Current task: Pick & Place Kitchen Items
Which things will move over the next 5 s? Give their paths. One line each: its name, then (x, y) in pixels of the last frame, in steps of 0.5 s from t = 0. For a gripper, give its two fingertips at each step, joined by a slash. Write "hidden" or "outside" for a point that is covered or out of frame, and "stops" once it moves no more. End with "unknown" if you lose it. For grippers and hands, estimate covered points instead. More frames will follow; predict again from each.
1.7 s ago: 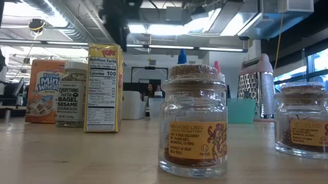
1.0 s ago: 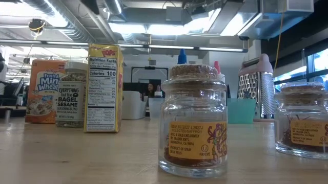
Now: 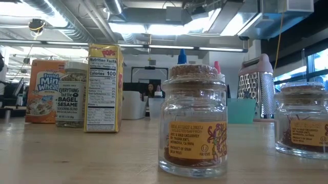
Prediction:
robot's right gripper: outside outside/(227, 3) (232, 5)/(244, 30) (222, 38)/(247, 51) (212, 57)/(236, 66) (207, 68)/(230, 75) (204, 72)/(227, 78) (203, 85)/(228, 91) (204, 87)/(228, 93) (206, 88)/(225, 93) (210, 89)/(222, 92)

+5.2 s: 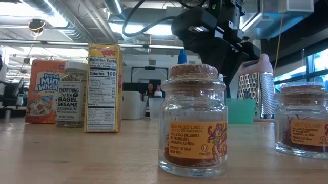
squeeze bottle with red cap: (216, 99) (222, 88) (210, 47) (188, 17) hidden hidden hidden hidden hidden hidden hidden
robot's right gripper: (212, 89)/(221, 91) (218, 80)/(226, 83) (201, 5)/(207, 11) (186, 19)/(191, 22) (175, 52)/(179, 55) (175, 78)/(179, 78) (174, 82)/(178, 83) (175, 90)/(178, 90) (175, 96)/(179, 96) stops

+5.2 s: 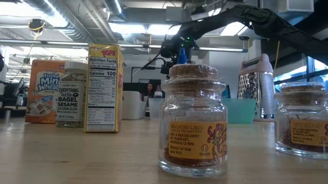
robot's right gripper: (174, 95)/(180, 95) (172, 72)/(178, 74) (175, 14)/(179, 24) (191, 6)/(202, 18) (200, 35)/(216, 43) (199, 50)/(217, 55) (192, 48)/(213, 55) (188, 49)/(214, 57) (190, 66)/(216, 69) (188, 69)/(215, 71) (186, 83)/(214, 85)

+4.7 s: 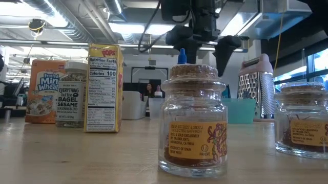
small red cereal box: hidden hidden hidden (211, 86) (215, 61) (211, 57) (208, 66) hidden hidden hidden hidden
robot's right gripper: (193, 76)/(220, 77) (191, 89)/(218, 90) (195, 97)/(216, 98) (207, 93)/(215, 93) (218, 51)/(222, 53) (212, 58)/(210, 59) (211, 71)/(207, 72) (211, 86)/(207, 86) (206, 94)/(202, 94) (206, 94)/(202, 94) (204, 94)/(199, 94)

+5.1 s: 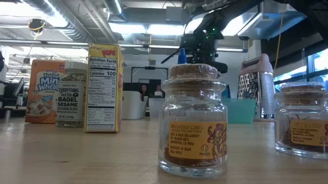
robot's right gripper: (204, 94)/(200, 94) (206, 97)/(200, 97) (201, 91)/(196, 90) (192, 72)/(190, 72) (197, 36)/(195, 43) outside outside outside outside outside outside

